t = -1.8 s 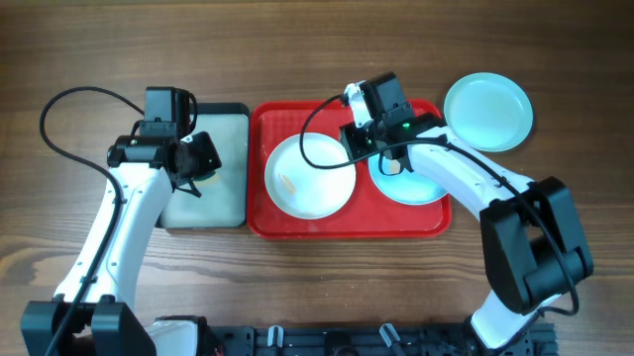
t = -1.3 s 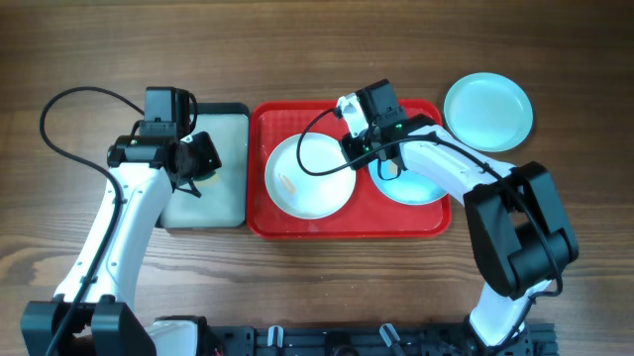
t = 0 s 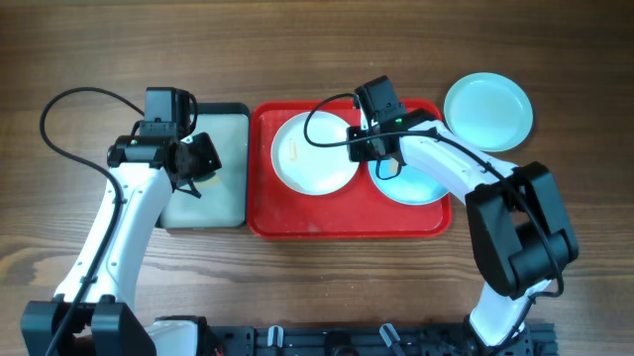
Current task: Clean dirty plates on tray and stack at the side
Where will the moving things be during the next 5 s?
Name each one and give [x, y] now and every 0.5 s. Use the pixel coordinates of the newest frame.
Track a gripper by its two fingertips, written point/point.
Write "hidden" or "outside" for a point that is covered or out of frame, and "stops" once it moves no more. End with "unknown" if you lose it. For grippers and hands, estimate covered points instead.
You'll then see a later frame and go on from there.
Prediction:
white plate: [315, 153] [315, 153] [315, 153] [315, 153] [315, 153] [315, 153] [315, 153] [315, 153] [308, 149] [302, 156] [298, 160]
green and yellow sponge: [206, 169] [206, 169] [206, 169] [207, 168] [207, 166] [207, 166] [207, 166] [207, 166] [213, 163] [242, 155] [267, 149]
robot's left gripper: [201, 163]/[201, 163] [201, 163]/[201, 163] [201, 163]/[201, 163] [201, 161]/[201, 161] [201, 159]/[201, 159] [201, 160]/[201, 160] [202, 160]/[202, 160] [202, 160]/[203, 160] [202, 150]/[203, 150] [207, 130]/[207, 130] [264, 146]/[264, 146]
robot's right gripper: [357, 147]/[359, 147] [339, 108]/[382, 104] [336, 98]/[380, 92] [336, 98]/[380, 92] [335, 93]/[379, 87] [349, 124]/[363, 122] [354, 142]/[368, 141] [352, 147]/[360, 147] [349, 134]/[349, 134] [341, 152]/[341, 151] [340, 153]/[340, 153]

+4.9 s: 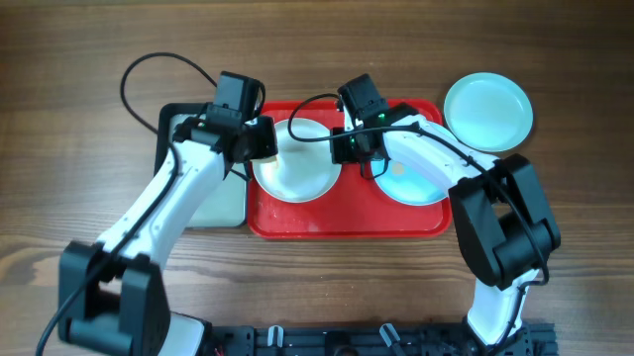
white plate: [297, 161] [301, 157] [304, 155] [305, 154] stops
green and yellow sponge: [265, 148] [275, 152] [282, 156] [291, 158] [301, 156] [290, 152] [291, 159] [287, 158] [278, 151] [285, 146] [300, 144]
robot's left gripper: [263, 140]/[263, 140] [279, 149]/[279, 149] [282, 150]/[282, 150] [286, 156]/[286, 156] [314, 153]/[314, 153] [293, 144]/[293, 144] [295, 159]/[295, 159] [289, 145]/[289, 145] [285, 160]/[285, 160] [293, 149]/[293, 149] [299, 144]/[299, 144]

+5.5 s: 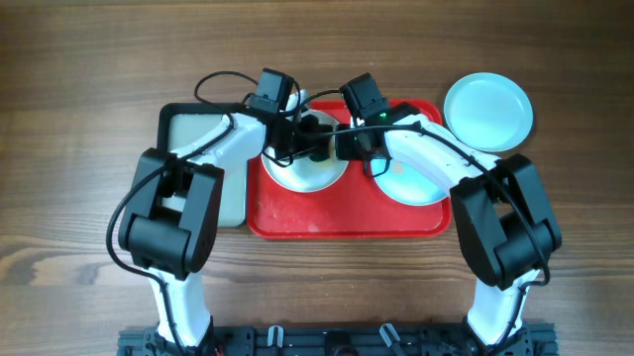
white plate: [305, 150] [305, 150] [304, 150] [303, 150] [303, 150] [295, 111] [254, 88] [220, 82] [203, 71] [203, 64] [256, 70]
green and yellow sponge: [321, 144] [277, 152] [203, 174] [205, 190] [199, 186] [195, 183] stops
robot's left gripper: [327, 148]/[327, 148] [262, 137]/[263, 137] [197, 168]/[197, 168] [199, 186]/[199, 186] [190, 181]/[191, 181] [181, 178]/[181, 178] stops
robot's right gripper: [348, 149]/[348, 149] [339, 147]/[354, 148] [341, 146]/[351, 146] [346, 147]/[346, 147] [346, 147]/[346, 147] [351, 86]/[351, 86] [286, 65]/[287, 65] [247, 59]/[247, 59] [222, 45]/[222, 45] [220, 41]/[220, 41] [244, 54]/[244, 54]

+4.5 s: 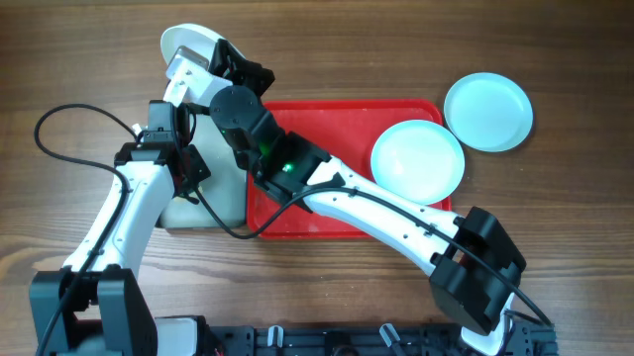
white plate: [203, 64] [256, 70] [308, 76] [405, 89] [489, 104] [485, 111] stops
light blue plate: [416, 163] [416, 163] [416, 163] [416, 163] [416, 163] [416, 163] [414, 160] [390, 152] [331, 158] [319, 159] [319, 159]
green and yellow sponge: [193, 182] [194, 182] [194, 182] [196, 181] [198, 181] [200, 181] [202, 181] [205, 179] [212, 174] [218, 161] [245, 120]
robot's left gripper: [182, 179]/[182, 179] [182, 179]/[182, 178] [182, 178]/[182, 178] [186, 175]/[186, 175] [187, 175]/[187, 175] [190, 173]/[190, 173] [193, 174]/[193, 174] [199, 170]/[199, 170] [209, 167]/[209, 167] [211, 150]/[211, 150] [255, 117]/[255, 117]
robot's right gripper: [220, 41]/[220, 41] [244, 54]/[244, 54] [330, 62]/[330, 62] [508, 87]/[508, 88] [536, 111]/[541, 115] [488, 136]/[511, 147] [455, 167]/[466, 169] [423, 156]/[424, 156] [361, 162]/[364, 163] [352, 140]/[366, 139] [355, 142]/[362, 141]

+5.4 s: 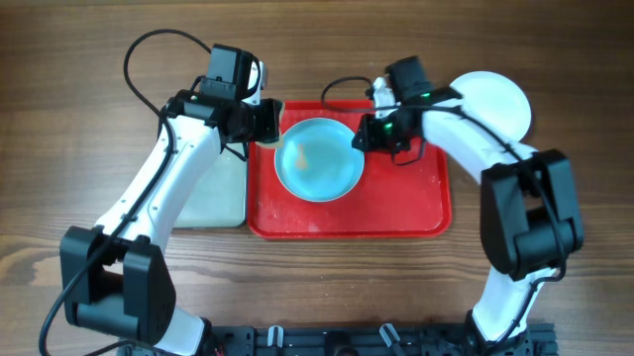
green and yellow sponge: [271, 125] [285, 131] [287, 134] [286, 134] [285, 134] [285, 134] [285, 134] [285, 134] [285, 134] [285, 134] [285, 143]
robot's left gripper: [272, 124]/[272, 124] [286, 130]/[286, 130] [288, 133]/[288, 133] [288, 133]/[288, 133] [288, 133]/[288, 133] [288, 133]/[288, 133] [288, 133]/[288, 133] [288, 133]/[288, 133] [288, 133]/[288, 133] [288, 133]/[288, 133] [289, 142]/[289, 142]
robot's right gripper: [354, 144]/[365, 145] [370, 138]/[384, 142] [362, 151]/[369, 152] [364, 150]/[365, 151] [360, 151]/[363, 152] [356, 154]/[357, 154] [355, 153]/[359, 154] [357, 152]/[360, 153] [352, 153]/[356, 153] stops

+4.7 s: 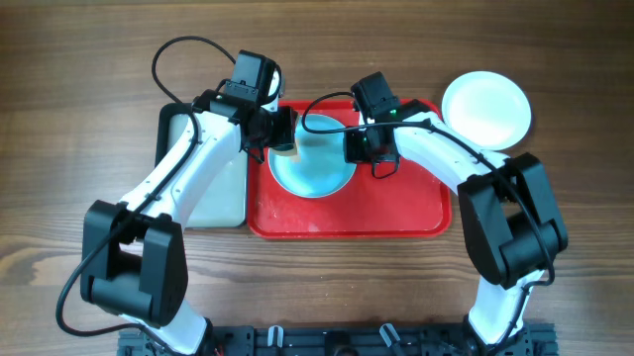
light blue plate: [311, 155] [312, 155] [314, 153] [316, 152] [316, 152] [316, 152] [315, 152] [315, 152] [314, 152] [310, 149] [290, 130]
green and yellow sponge: [285, 134] [285, 148] [317, 152] [312, 149] [294, 152] [317, 152] [289, 135] [254, 142] [222, 157] [196, 169] [196, 169]
robot's left gripper: [288, 133]/[288, 133] [289, 147]/[289, 147] [314, 148]/[314, 148] [319, 139]/[319, 139] [294, 152]/[294, 152] [319, 153]/[319, 153] [301, 129]/[301, 129] [207, 156]/[207, 156] [186, 169]/[207, 166] [132, 121]/[180, 101] [128, 125]/[175, 104]

